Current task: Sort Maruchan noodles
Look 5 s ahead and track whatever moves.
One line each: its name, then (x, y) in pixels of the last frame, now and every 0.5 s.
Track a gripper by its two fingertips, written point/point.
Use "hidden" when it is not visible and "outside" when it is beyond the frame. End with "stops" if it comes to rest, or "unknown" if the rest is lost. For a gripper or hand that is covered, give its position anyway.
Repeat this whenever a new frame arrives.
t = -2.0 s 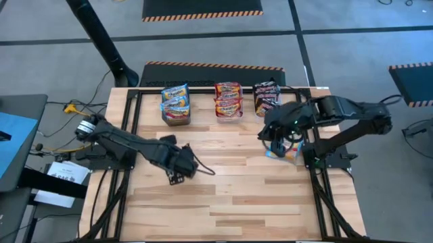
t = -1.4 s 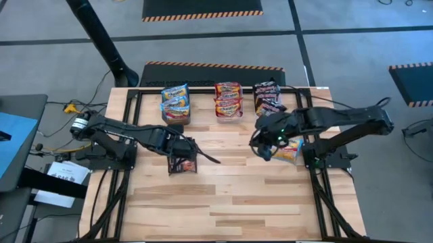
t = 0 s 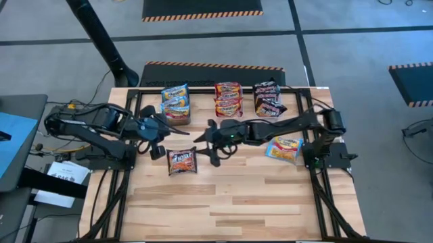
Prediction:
black and orange noodle packet: (182, 161) (182, 161) (182, 161) (182, 160) (183, 158) (186, 157) (196, 154) (204, 150) (221, 139) (245, 124) (267, 109)
robot's right gripper: (194, 152)/(194, 142) (185, 156)/(184, 145) (184, 165)/(183, 155) (186, 168)/(185, 158) (190, 163)/(190, 157) (191, 160)/(191, 160) (199, 153)/(199, 153) (206, 152)/(206, 152) (223, 139)/(223, 139) (248, 124)/(248, 124) (270, 112)/(270, 112)

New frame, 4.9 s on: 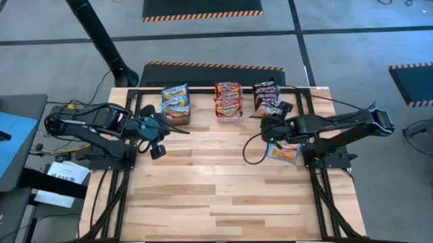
robot's right gripper: (268, 114)/(268, 114) (272, 108)/(272, 108) (273, 108)/(273, 107) (271, 111)/(271, 110) (274, 114)/(274, 111) (274, 114)/(274, 110) (277, 113)/(278, 109) (275, 116)/(277, 112) (273, 117)/(274, 114) (272, 112)/(273, 109) (276, 112)/(278, 109)

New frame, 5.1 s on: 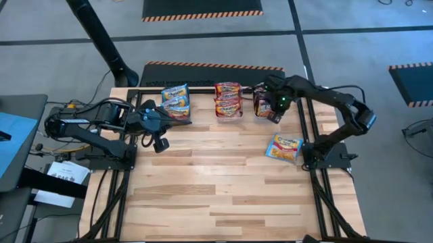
robot's right gripper: (276, 112)/(278, 110) (274, 111)/(276, 109) (276, 117)/(278, 114) (267, 114)/(269, 111) (266, 118)/(267, 115) (267, 115)/(269, 113) (275, 124)/(277, 121) (283, 140)/(286, 136) (286, 154)/(292, 147) (288, 156)/(294, 150) (284, 153)/(291, 147)

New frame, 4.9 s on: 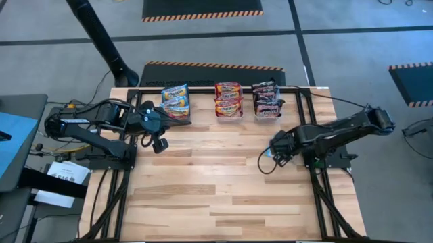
blue and yellow noodle packet: (284, 148) (284, 148) (284, 149) (279, 152) (269, 159) (248, 158) (237, 141) (231, 128) (231, 122) stops
robot's left gripper: (170, 127)/(170, 127) (170, 128)/(170, 128) (170, 128)/(170, 128) (170, 129)/(170, 129) (164, 125)/(168, 131) (171, 119)/(177, 125) (189, 120)/(193, 125) (202, 116)/(207, 120) (213, 114)/(217, 119) (216, 110)/(220, 115) (218, 113)/(222, 118)
robot's right gripper: (284, 155)/(290, 149) (284, 153)/(291, 147) (286, 152)/(288, 151) (281, 153)/(281, 153) (271, 162)/(271, 162) (249, 158)/(249, 158) (236, 140)/(236, 140) (234, 128)/(234, 128) (233, 123)/(233, 123) (232, 123)/(232, 123) (229, 124)/(230, 124)

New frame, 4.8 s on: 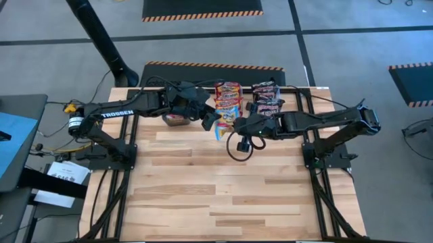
blue and yellow noodle packet: (229, 122) (227, 123) (226, 123) (215, 120) (199, 116) (191, 113) (184, 110) (179, 108) (177, 106) stops
robot's left gripper: (217, 110)/(221, 115) (219, 114)/(222, 119) (220, 116)/(220, 116) (213, 115)/(213, 115) (196, 105)/(196, 105) (191, 104)/(191, 104) (184, 103)/(184, 103) (181, 101)/(181, 101) (180, 97)/(180, 97) (171, 94)/(171, 94) (171, 99)/(171, 99)
robot's right gripper: (230, 124)/(230, 124) (229, 124)/(229, 124) (228, 125)/(229, 123) (229, 126)/(231, 117) (232, 124)/(235, 115) (231, 125)/(234, 115) (230, 124)/(233, 115) (230, 124)/(233, 115) (230, 124)/(233, 115) (228, 126)/(231, 117) (225, 128)/(228, 120)

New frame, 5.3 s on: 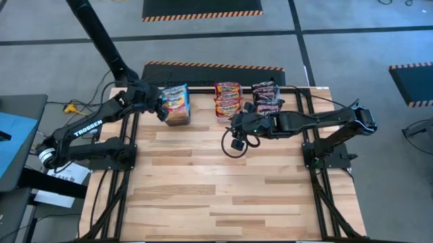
blue and yellow noodle packet: (175, 103) (176, 109) stops
robot's left gripper: (166, 100)/(166, 100) (167, 103)/(168, 104) (165, 101)/(168, 104) (166, 101)/(169, 104) (165, 100)/(168, 103) (166, 101)/(170, 105) (162, 94)/(167, 98) (171, 103)/(172, 106) (176, 114)/(177, 116) (176, 117)/(177, 118) (177, 112)/(178, 113)

